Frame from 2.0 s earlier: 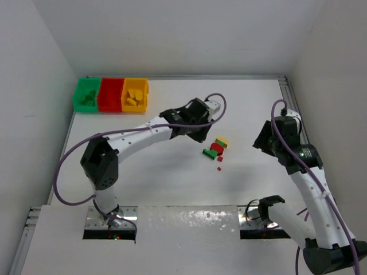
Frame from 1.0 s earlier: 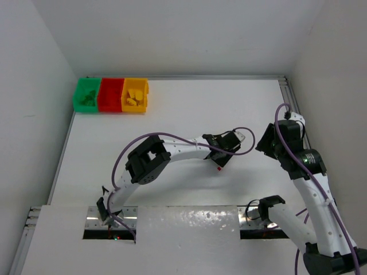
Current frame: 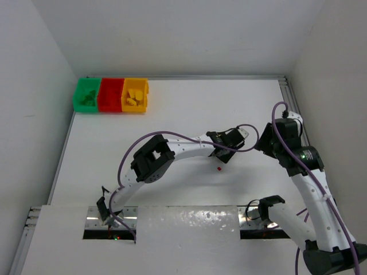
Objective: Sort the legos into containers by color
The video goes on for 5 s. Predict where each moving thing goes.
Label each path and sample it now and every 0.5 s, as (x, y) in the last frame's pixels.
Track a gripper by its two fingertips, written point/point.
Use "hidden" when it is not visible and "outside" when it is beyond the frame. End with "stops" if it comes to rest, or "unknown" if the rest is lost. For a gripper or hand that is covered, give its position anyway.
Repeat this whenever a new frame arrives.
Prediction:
robot's left gripper: (221, 155)/(225, 159) (222, 152)/(225, 155) (154, 86)/(158, 87) (110, 88)/(114, 88) (104, 89)/(112, 89) (112, 89)/(114, 89) (196, 128)/(202, 131) (219, 168)/(226, 177) (221, 165)/(229, 175) (216, 163)/(225, 171) (216, 166)/(222, 172)

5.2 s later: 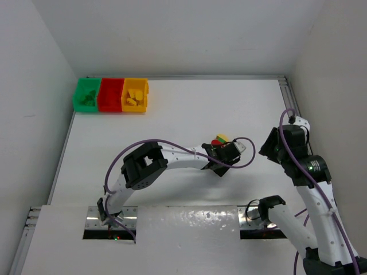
robot's left gripper: (217, 167)/(222, 171) (218, 168)/(220, 170) (206, 157)/(209, 159) (112, 88)/(116, 87) (103, 91)/(106, 91) (103, 93)/(111, 92) (106, 91)/(109, 91) (106, 94)/(115, 93) (196, 115)/(210, 131) (205, 143)/(216, 159) (209, 139)/(221, 154)
robot's right gripper: (263, 147)/(275, 152) (263, 147)/(275, 152) (264, 144)/(276, 150) (260, 141)/(271, 146) (258, 140)/(270, 145) (258, 140)/(270, 145) (258, 141)/(270, 146) (259, 142)/(271, 148) (254, 143)/(267, 148) stops

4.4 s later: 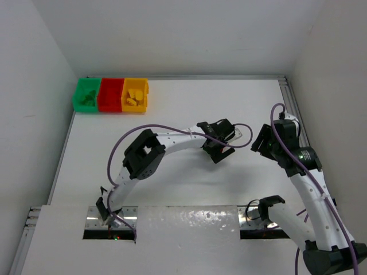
yellow curved lego: hidden hidden hidden hidden hidden hidden (194, 109) (192, 111) (194, 114) (196, 114) (202, 112)
round red lego with green ends: (217, 146) hidden hidden hidden hidden hidden (187, 118) (186, 120) (187, 122) (186, 127) (181, 139)
robot's left gripper: (205, 142)/(216, 159) (209, 138)/(222, 153) (211, 143)/(219, 152) (211, 145)/(217, 151) (205, 145)/(210, 153) (193, 126)/(197, 135) (177, 116)/(184, 125) (176, 119)/(183, 128) (178, 121)/(184, 130) (178, 122)/(184, 131) (173, 137)/(177, 144)
robot's right gripper: (254, 145)/(267, 150) (254, 145)/(267, 151) (254, 145)/(267, 151) (255, 146)/(268, 152) (251, 146)/(264, 151) (234, 127)/(247, 130) (211, 109)/(221, 107) (195, 110)/(204, 107) (191, 112)/(197, 110) (193, 114)/(196, 114) (202, 110)/(206, 110)

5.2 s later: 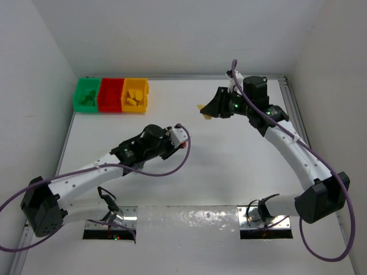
yellow curved lego: (204, 112) (208, 113) (208, 117) (209, 119) (209, 121) (204, 129) (190, 133) (189, 136) hidden hidden hidden
round red lego with green ends: (180, 143) (182, 147) (178, 153) (176, 158) stops
flat green lego: hidden (131, 171) (136, 176) stops
robot's left gripper: (173, 140)/(177, 147) (173, 145)/(178, 151) (169, 153)/(174, 159) (170, 158)/(174, 163) (170, 151)/(178, 162) (184, 123)/(186, 144) (188, 127)/(188, 142) (188, 130)/(188, 137) (185, 132)/(186, 138) (177, 137)/(178, 143) (136, 88)/(140, 90)
robot's right gripper: (203, 110)/(207, 110) (206, 112)/(210, 112) (206, 115)/(210, 114) (207, 117)/(211, 117) (209, 122)/(214, 121) (195, 131)/(200, 129) (184, 134)/(188, 132) (184, 136)/(188, 134) (187, 134)/(202, 130) (217, 112)/(236, 113) (219, 120)/(238, 121)

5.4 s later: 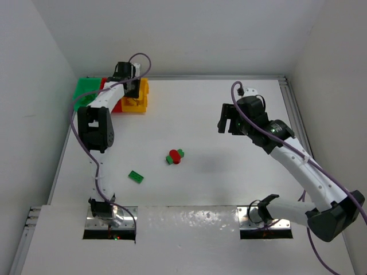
robot's left gripper: (133, 96)/(137, 96) (129, 90)/(140, 92) (136, 88)/(139, 89) (165, 147)/(173, 165) (141, 151)/(143, 170) (139, 163)/(132, 184) (142, 172)/(134, 188) (139, 176)/(137, 182) (114, 103)/(119, 107) (82, 83)/(89, 84) (83, 87)/(89, 88)
robot's right gripper: (220, 124)/(238, 125) (220, 126)/(238, 127) (221, 128)/(232, 129) (216, 132)/(228, 133) (217, 133)/(229, 134) (215, 135)/(228, 135) (219, 134)/(231, 135) (219, 134)/(232, 135) (219, 134)/(232, 134) (220, 134)/(232, 134) (220, 126)/(233, 127)

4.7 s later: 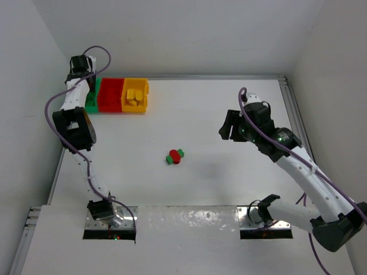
round red lego with green ends: (175, 156) (175, 156) (175, 156) (175, 156) (175, 156) (175, 156) (175, 157) (175, 157) hidden (185, 131) (184, 130)
robot's left gripper: (83, 89)/(89, 90) (82, 91)/(94, 92) (88, 86)/(95, 87) (162, 115)/(173, 133) (168, 150)/(178, 166) (172, 149)/(184, 164) (171, 152)/(179, 163) (174, 153)/(181, 163) (183, 126)/(190, 139) (183, 127)/(188, 142) (184, 123)/(190, 138)
robot's right gripper: (221, 131)/(233, 131) (221, 126)/(234, 127) (221, 126)/(234, 127) (218, 134)/(231, 134) (217, 135)/(230, 136) (217, 136)/(230, 136) (219, 135)/(232, 136) (219, 136)/(232, 136) (196, 124)/(207, 126) (188, 123)/(197, 125) (188, 129)/(192, 130)

